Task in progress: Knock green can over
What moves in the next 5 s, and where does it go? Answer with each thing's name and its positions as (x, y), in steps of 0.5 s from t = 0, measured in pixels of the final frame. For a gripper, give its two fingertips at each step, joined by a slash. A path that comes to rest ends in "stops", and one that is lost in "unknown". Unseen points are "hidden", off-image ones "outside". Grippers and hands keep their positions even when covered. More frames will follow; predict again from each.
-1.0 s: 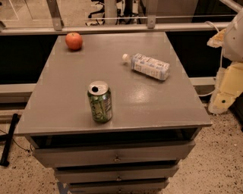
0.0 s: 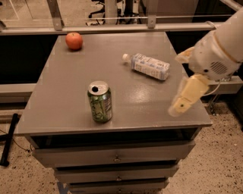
green soda can: (100, 102) (100, 102) (100, 102) (100, 102) (100, 102) (99, 101) (95, 97) (88, 88) (79, 79) (82, 78) (88, 76)
robot gripper: (172, 113)/(177, 58) (149, 113)/(158, 65) (144, 111)/(153, 64) (129, 116)/(140, 69) (109, 124)/(119, 75) (97, 121)/(106, 74) (90, 112)/(99, 66) (82, 96)/(92, 54) (74, 85)/(84, 45) (79, 86)/(90, 47) (94, 89)/(104, 49)

